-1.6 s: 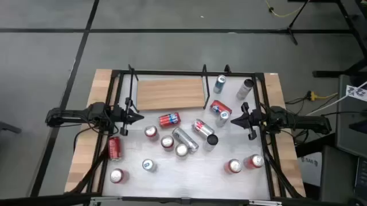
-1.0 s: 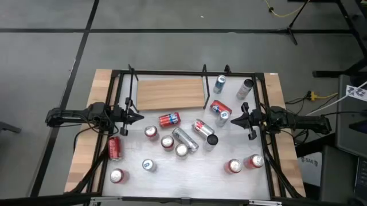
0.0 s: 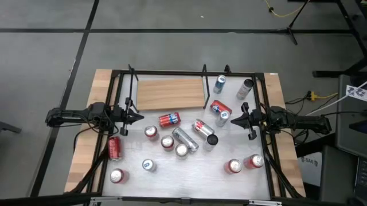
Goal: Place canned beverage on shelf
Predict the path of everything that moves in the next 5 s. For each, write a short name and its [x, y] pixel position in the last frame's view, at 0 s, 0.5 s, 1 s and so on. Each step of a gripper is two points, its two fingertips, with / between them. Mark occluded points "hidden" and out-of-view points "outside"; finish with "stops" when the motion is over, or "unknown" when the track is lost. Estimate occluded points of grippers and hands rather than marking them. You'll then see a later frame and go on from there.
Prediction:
robot's left gripper: [144, 118]/[144, 118] [144, 117]/[144, 117] [142, 114]/[142, 114] [143, 110]/[142, 114] [143, 106]/[142, 115] [140, 102]/[137, 110] [156, 108]/[155, 116] [161, 109]/[161, 118] [162, 109]/[160, 120] [162, 116]/[164, 128] [149, 119]/[156, 130]

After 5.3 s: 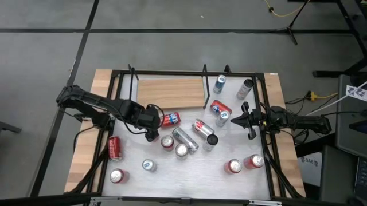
red soda can: [152, 133] hidden hidden hidden hidden hidden hidden hidden [159, 109] [153, 96] [147, 82]
robot's left gripper: [148, 121]/[155, 132] [146, 124]/[155, 134] [146, 124]/[155, 133] [149, 124]/[158, 133] [146, 127]/[156, 135] [148, 127]/[158, 135] [149, 128]/[157, 135] [153, 124]/[158, 133] [157, 105]/[160, 114] [153, 86]/[156, 95] [146, 75]/[149, 83]

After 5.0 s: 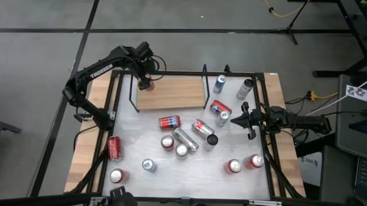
red soda can: [147, 82] [145, 79] [143, 76] stops
robot's left gripper: [146, 75]/[149, 83] [143, 70]/[146, 78] [141, 71]/[144, 79] [141, 70]/[144, 77] [141, 72]/[144, 80] [141, 71]/[145, 80] [139, 69]/[143, 80] [139, 69]/[143, 79] [142, 69]/[146, 79] [146, 65]/[151, 75] [156, 65]/[159, 77]

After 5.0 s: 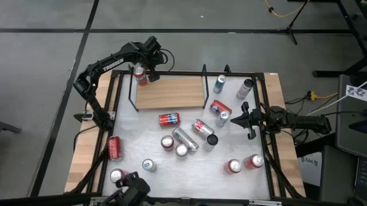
red Fanta can with blue logo: [169, 120] [169, 120] [169, 120] [169, 120] [169, 120] [169, 120] [170, 120] [173, 119] [176, 118] [181, 110] [186, 97]
robot's left gripper: [156, 65]/[159, 77] [170, 72]/[172, 85] [177, 90]/[178, 103] [171, 107]/[172, 120] [167, 113]/[168, 126] [167, 115]/[168, 127] [167, 116]/[168, 126] [170, 116]/[171, 125] [173, 114]/[174, 123] [176, 104]/[178, 113] [181, 93]/[186, 102]
robot's right gripper: [230, 121]/[230, 121] [231, 118]/[231, 117] [232, 120]/[231, 115] [232, 120]/[231, 115] [232, 120]/[231, 115] [232, 120]/[231, 115] [232, 120]/[231, 115] [233, 118]/[231, 113] [238, 117]/[235, 110] [241, 111]/[237, 102] [223, 101]/[225, 91]

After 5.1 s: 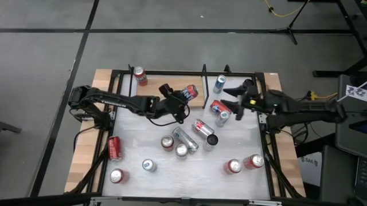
red Fanta can with blue logo: [187, 95] [189, 96] [186, 94] [189, 93] [190, 92] [190, 92] [191, 93] [192, 93] [194, 95] stops
robot's left gripper: [182, 92]/[187, 101] [182, 92]/[189, 101] [180, 90]/[189, 99] [184, 88]/[193, 98] [186, 88]/[194, 98] [186, 88]/[194, 98] [186, 88]/[194, 98] [186, 89]/[195, 98] [189, 91]/[197, 101] stops
robot's right gripper: [219, 100]/[221, 90] [203, 100]/[207, 89] [200, 99]/[205, 88] [199, 98]/[203, 86] [193, 97]/[196, 85] [192, 97]/[196, 84] [192, 97]/[196, 84] [192, 97]/[196, 84] [191, 100]/[195, 84] [187, 102]/[190, 88] [187, 101]/[190, 89]

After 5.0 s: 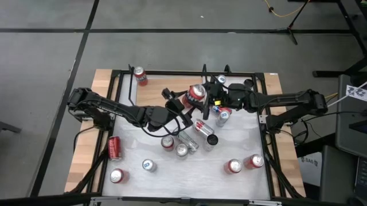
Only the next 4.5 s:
red Fanta can with blue logo: [193, 96] [194, 91] [192, 86] [182, 85] [179, 89] [178, 91] [178, 92] [175, 93] [172, 94] [171, 94]
robot's left gripper: [188, 90]/[197, 102] [187, 94]/[195, 106] [175, 96]/[183, 107] [165, 93]/[172, 104] [165, 90]/[171, 101] [165, 89]/[172, 100] [165, 89]/[172, 100] [166, 89]/[172, 100] [163, 88]/[169, 99] [160, 85]/[166, 96]
robot's right gripper: [187, 101]/[190, 89] [189, 100]/[192, 88] [185, 89]/[188, 79] [175, 87]/[179, 78] [173, 93]/[176, 84] [173, 95]/[176, 86] [173, 95]/[176, 87] [168, 97]/[171, 87] [165, 95]/[169, 86] [165, 97]/[169, 88]

